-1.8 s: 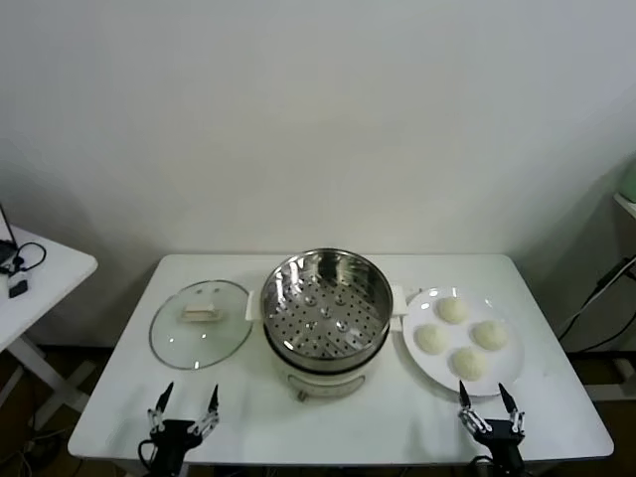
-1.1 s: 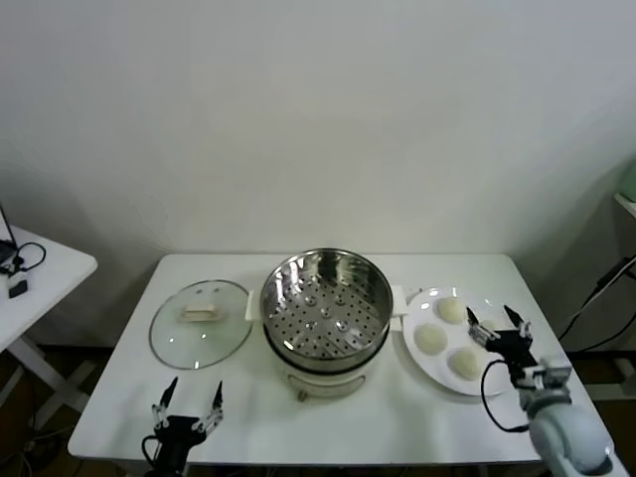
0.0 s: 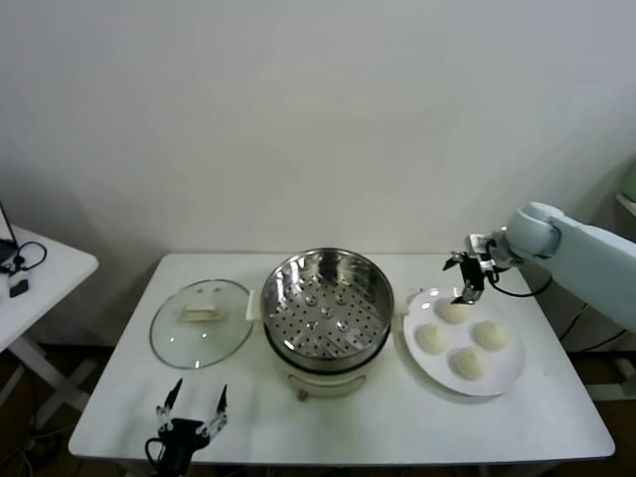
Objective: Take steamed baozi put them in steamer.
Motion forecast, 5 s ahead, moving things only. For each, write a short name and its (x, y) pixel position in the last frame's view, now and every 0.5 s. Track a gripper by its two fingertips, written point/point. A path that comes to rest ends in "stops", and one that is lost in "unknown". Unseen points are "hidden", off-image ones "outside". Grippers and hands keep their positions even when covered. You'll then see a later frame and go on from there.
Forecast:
white baozi: (452, 310) (452, 310) (452, 310) (452, 310) (448, 309) (418, 262) (367, 243) (334, 267) (327, 280) stops
robot's left gripper: (179, 382)/(222, 387) (177, 385)/(219, 389) (175, 389)/(218, 394) (176, 391)/(218, 396) (177, 393)/(219, 397) (174, 394)/(217, 398) (173, 392)/(216, 397) (171, 390)/(214, 394) stops
robot's right gripper: (449, 278)/(459, 311) (460, 287)/(472, 317) (453, 293)/(462, 323) (450, 297)/(456, 325) (450, 298)/(456, 319) (414, 246)/(426, 267) (345, 243)/(369, 260) (319, 267)/(346, 276) (309, 278)/(340, 286) (321, 258)/(356, 271) (412, 243)/(435, 273)

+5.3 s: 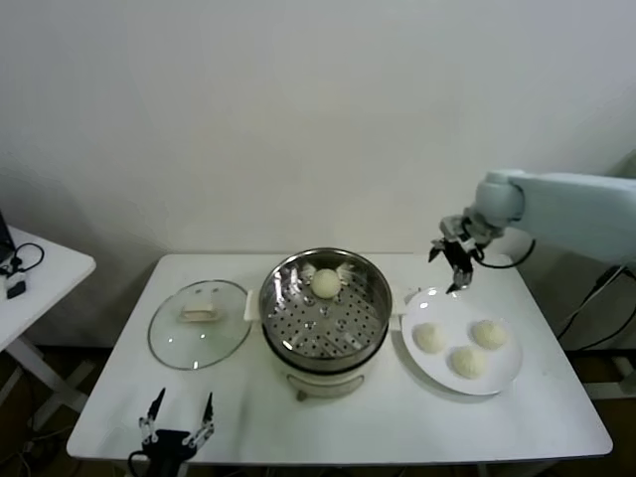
white baozi: (431, 338) (431, 338) (431, 338) (431, 338) (431, 338) (431, 337) (421, 327) (380, 297) (340, 267) (305, 284) (295, 304)
robot's right gripper: (432, 272)/(445, 305) (428, 307)/(436, 340) (427, 316)/(433, 349) (427, 316)/(434, 349) (430, 320)/(438, 353) (431, 325)/(436, 348) (434, 316)/(441, 338) (418, 255)/(426, 279) (339, 246)/(347, 271) (297, 278)/(305, 302) (290, 288)/(297, 313)

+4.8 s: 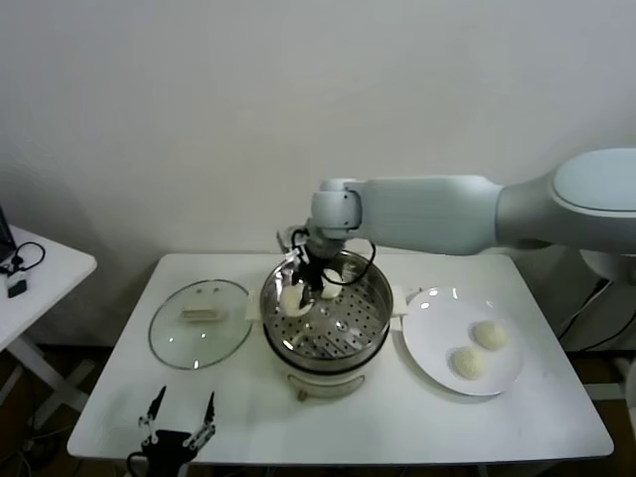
white baozi: (468, 363) (468, 363) (468, 363) (468, 363) (468, 363) (468, 363) (470, 361) (472, 355) (448, 310) (397, 297) (347, 316)
robot's right gripper: (293, 289)/(300, 313) (288, 283)/(298, 318) (332, 280)/(345, 315) (422, 294)/(439, 331) (458, 328)/(474, 364) (463, 340)/(478, 376) (466, 347)/(478, 379) (466, 345)/(478, 373) (449, 298)/(469, 326) (377, 270)/(406, 292) (331, 311)/(363, 321)

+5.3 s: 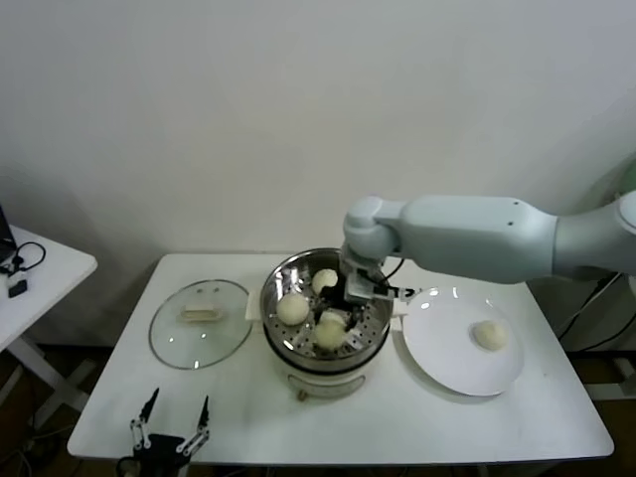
white baozi: (490, 335) (490, 335) (490, 335) (490, 335) (490, 335) (489, 335) (488, 335) (490, 326) (430, 267) (368, 271) (362, 300)
robot's right gripper: (316, 327)/(346, 335) (306, 329)/(345, 338) (355, 267)/(391, 289) (458, 264)/(479, 297) (488, 302)/(503, 336) (488, 316)/(502, 349) (488, 323)/(498, 350) (488, 317)/(497, 340) (435, 260)/(443, 286) (367, 259)/(376, 287) (362, 287)/(370, 313)

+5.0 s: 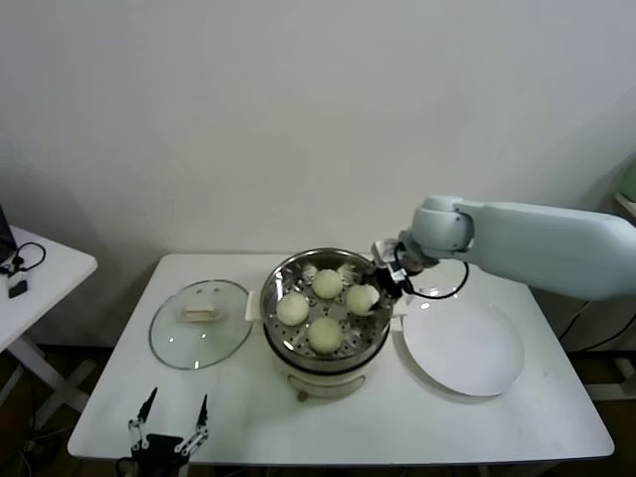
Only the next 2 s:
robot's left gripper: (154, 392)/(203, 397) (152, 391)/(201, 397) (152, 389)/(201, 394) (150, 384)/(199, 389) (153, 378)/(202, 382)
robot's right gripper: (362, 287)/(370, 313) (357, 290)/(366, 322) (368, 240)/(371, 277) (397, 197)/(377, 229) (452, 211)/(416, 229)

